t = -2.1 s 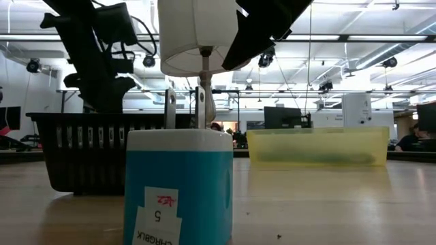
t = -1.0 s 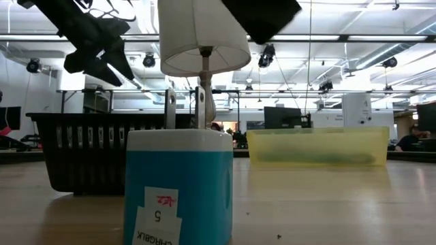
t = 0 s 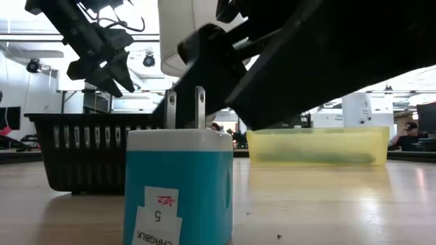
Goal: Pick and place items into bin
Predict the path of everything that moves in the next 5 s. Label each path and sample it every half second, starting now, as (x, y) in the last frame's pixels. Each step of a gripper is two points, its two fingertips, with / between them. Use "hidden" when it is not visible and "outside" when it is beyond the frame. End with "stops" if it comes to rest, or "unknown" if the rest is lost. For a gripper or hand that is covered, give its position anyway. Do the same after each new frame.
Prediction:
blue and white charger block: (178, 185) (178, 185) (178, 185) (177, 186) (168, 186) (163, 124) (159, 61) (155, 9) hidden hidden (169, 0)
robot's left gripper: (123, 93)/(133, 87) (125, 93)/(135, 88) (127, 91)/(137, 86) (129, 91)/(138, 86) (129, 91)/(139, 86) (129, 91)/(139, 86) (133, 89)/(141, 81) (142, 65)/(148, 51) outside (164, 8)/outside (168, 2)/outside
robot's right gripper: (231, 120)/(159, 128) (232, 142)/(147, 131) (282, 214)/(149, 168) (212, 196)/(157, 170) (200, 188)/(163, 172) (186, 161)/(158, 153) outside (157, 6)/(162, 12) outside outside outside

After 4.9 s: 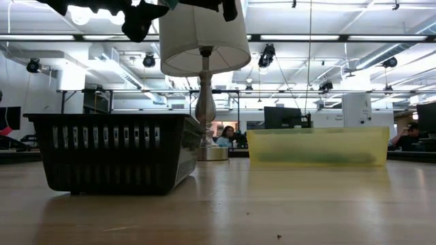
blue and white charger block: (169, 0) (169, 2) (169, 7) (170, 8) (168, 10) hidden hidden hidden hidden hidden hidden
robot's left gripper: (166, 4)/outside (171, 10)/outside (172, 10)/outside (172, 10)/outside (170, 9)/outside (130, 81)/(131, 77) (122, 101)/(125, 101) (120, 115)/(129, 116) (144, 49)/(144, 47) outside (133, 7)/(133, 7)
robot's right gripper: outside outside/(178, 4) outside/(176, 8) (171, 1)/(176, 10) (176, 8)/(184, 22) (199, 35)/(208, 48) (199, 34)/(207, 48) (209, 44)/(214, 55) (234, 22)/(235, 34) (266, 3)/(265, 7) (332, 17)/(332, 17)

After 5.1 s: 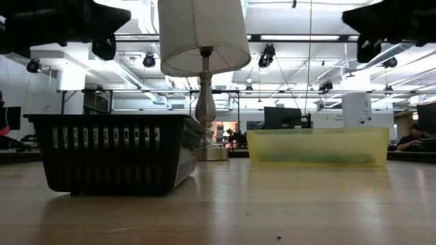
robot's left gripper: (130, 8)/(130, 8) (114, 36)/(114, 36) (120, 55)/(120, 55) (119, 56)/(119, 56) (108, 47)/(108, 47) (101, 48)/(101, 48) (102, 51)/(102, 51) (103, 57)/(103, 57) stops
robot's right gripper: (339, 18)/(339, 18) (345, 33)/(345, 33) (341, 61)/(341, 61) (345, 57)/(345, 57) stops

